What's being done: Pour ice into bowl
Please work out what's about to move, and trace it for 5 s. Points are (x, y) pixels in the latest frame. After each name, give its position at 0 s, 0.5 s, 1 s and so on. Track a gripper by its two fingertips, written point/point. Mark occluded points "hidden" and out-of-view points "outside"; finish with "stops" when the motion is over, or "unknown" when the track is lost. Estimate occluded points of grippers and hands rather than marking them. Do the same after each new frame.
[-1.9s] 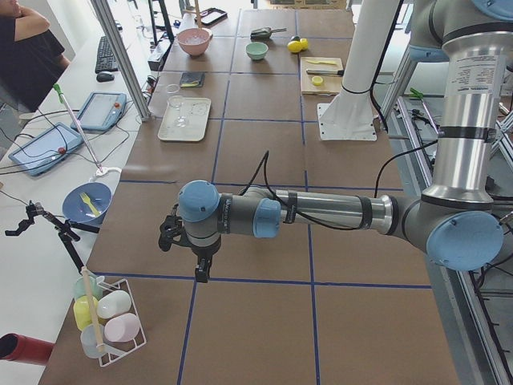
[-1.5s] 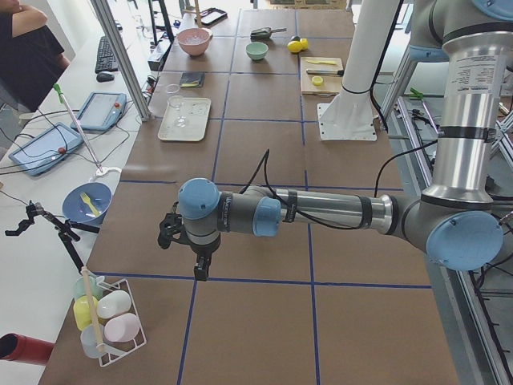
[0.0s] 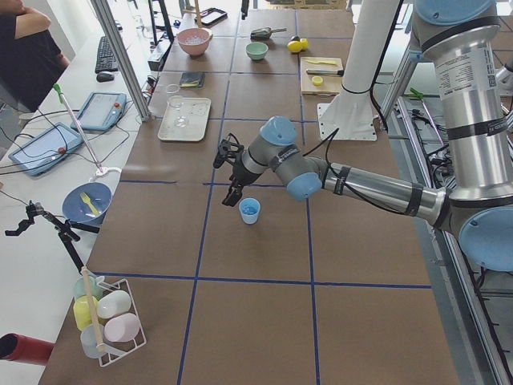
green bowl: (256, 51) (256, 51) (256, 51) (256, 51) (255, 48) (253, 44) (250, 40) (252, 52) (256, 73) (259, 92) (258, 104)
robot's left gripper: (225, 203)/(232, 182) (232, 200)/(236, 179) (237, 203)/(240, 182) (240, 206)/(243, 185) (241, 207)/(243, 186) (242, 207)/(244, 186) (253, 208)/(253, 188) (264, 210)/(263, 191) (265, 219)/(264, 199) (259, 220)/(258, 200) (255, 219)/(254, 199)
robot's right gripper: (246, 20)/(248, 17) (256, 36)/(257, 32) (260, 44)/(261, 39) (261, 48)/(262, 43) (261, 49)/(261, 47) (261, 46)/(261, 46) (255, 37)/(255, 37) (254, 50)/(255, 50) (261, 70)/(261, 70) (263, 91)/(263, 90) (260, 102)/(261, 102)

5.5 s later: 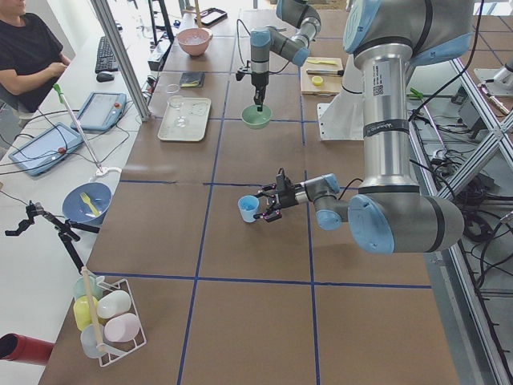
light blue cup: (248, 209) (248, 210) (248, 211) (247, 212) (243, 201) (240, 189) (239, 180) (239, 172) (240, 162) (243, 149) (246, 137)
green bowl: (256, 116) (258, 118) (259, 120) (259, 120) (258, 126) (256, 132) (256, 136) (255, 140) stops
robot's left gripper: (254, 217)/(253, 198) (251, 219)/(250, 200) (246, 223)/(245, 204) (244, 222)/(242, 207) (239, 210)/(239, 197) (235, 199)/(236, 185) (235, 197)/(236, 183) (234, 186)/(236, 174) (234, 165)/(237, 156) (240, 150)/(243, 144) (240, 138)/(244, 138)
robot's right gripper: (261, 111)/(261, 110) (261, 113)/(261, 112) (262, 114)/(263, 114) (263, 115)/(263, 114) (262, 116)/(262, 115) (258, 129)/(259, 129) (255, 136)/(257, 132) (254, 119)/(258, 113) (255, 93)/(259, 88) (257, 88)/(261, 83) (257, 88)/(261, 83)

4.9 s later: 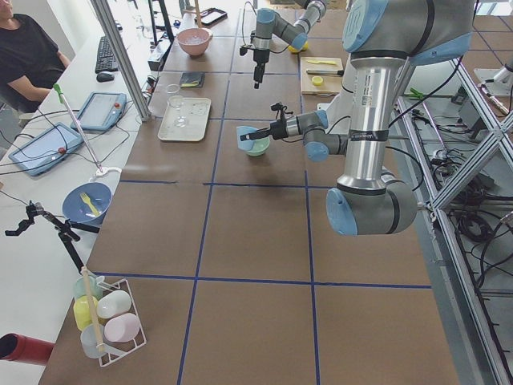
light blue cup: (246, 137) (248, 138) (250, 139) (250, 139) (251, 138) (251, 137) (251, 135) (251, 133) (251, 128) (252, 124) (254, 119)
robot's left gripper: (240, 139)/(244, 138) (240, 137)/(243, 143) (243, 134)/(246, 144) (245, 132)/(248, 144) (245, 130)/(248, 143) (245, 127)/(247, 142) (245, 126)/(247, 141) (245, 125)/(247, 140) (245, 122)/(247, 137) (246, 115)/(250, 130) (248, 111)/(253, 124)

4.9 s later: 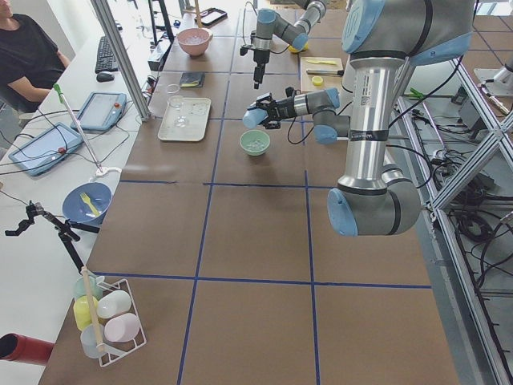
light blue cup: (254, 119) (256, 136) (258, 159) (260, 182) (259, 189) (258, 191) (256, 193) (254, 197) (251, 201) (249, 205) (249, 205)
robot's left gripper: (248, 110)/(253, 124) (248, 120)/(255, 130) (250, 153)/(258, 154) (253, 186)/(260, 181) (253, 197)/(259, 186) (253, 203)/(258, 189) (251, 203)/(255, 188) (248, 208)/(251, 193) (246, 213)/(249, 199) stops
robot's right gripper: (257, 89)/(261, 84) (257, 89)/(261, 84) (257, 89)/(261, 84) (257, 89)/(261, 84) (257, 90)/(261, 84) (257, 90)/(261, 84) (258, 90)/(261, 85) (253, 101)/(256, 96) (248, 118)/(253, 111) (253, 135)/(257, 126) (256, 140)/(259, 130)

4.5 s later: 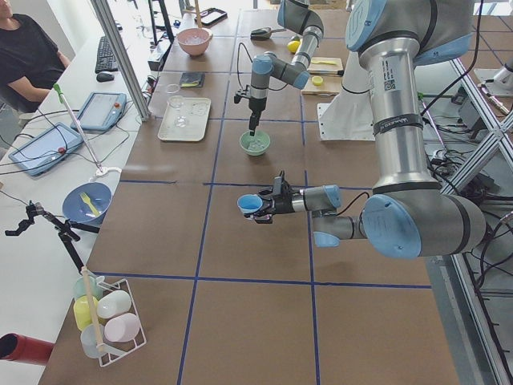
green bowl: (255, 143) (255, 143) (254, 142) (251, 139) (248, 137) (246, 133) (247, 129) (248, 125) (249, 115) (253, 96) (257, 78)
robot's left gripper: (244, 215)/(247, 201) (244, 213)/(246, 200) (243, 215)/(246, 202) (243, 217)/(246, 204) (243, 220)/(246, 208) (244, 222)/(247, 206) (245, 222)/(248, 204) (243, 220)/(247, 202) (234, 211)/(239, 193) (215, 204)/(223, 187) (192, 217)/(205, 203)
robot's right gripper: (253, 135)/(257, 126) (256, 140)/(259, 130) (256, 137)/(257, 135) (252, 133)/(252, 132) (249, 129)/(249, 129) (248, 128)/(248, 128) (249, 123)/(249, 122) (250, 119)/(250, 119) (251, 116)/(251, 115) (251, 93)/(251, 93) (259, 74)/(259, 74)

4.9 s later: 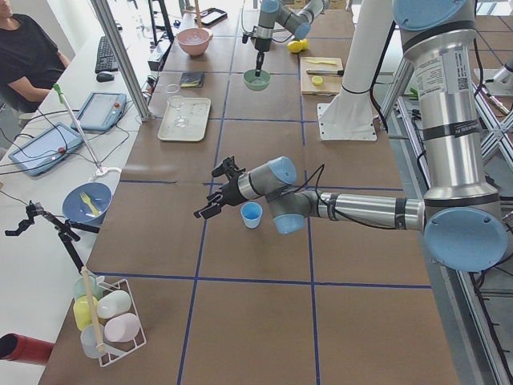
green bowl: (256, 79) (257, 68) (258, 57) (259, 50) stops
robot's left gripper: (195, 215)/(207, 200) (174, 228)/(190, 215) (179, 245)/(196, 229) (181, 251)/(198, 233) (182, 255)/(199, 238) (183, 260)/(199, 242) (184, 263)/(200, 245) (187, 275)/(203, 253) (202, 284)/(213, 257) (212, 279)/(220, 250) (214, 278)/(221, 249)
robot's right gripper: (258, 76)/(258, 76) (260, 64)/(260, 63) (259, 52)/(259, 51) (260, 47)/(260, 46) (259, 44)/(259, 42) (256, 39)/(257, 35) (255, 24)/(255, 18) (259, 9)/(257, 2) (262, 4)/outside (259, 5)/outside (259, 7)/(258, 2)

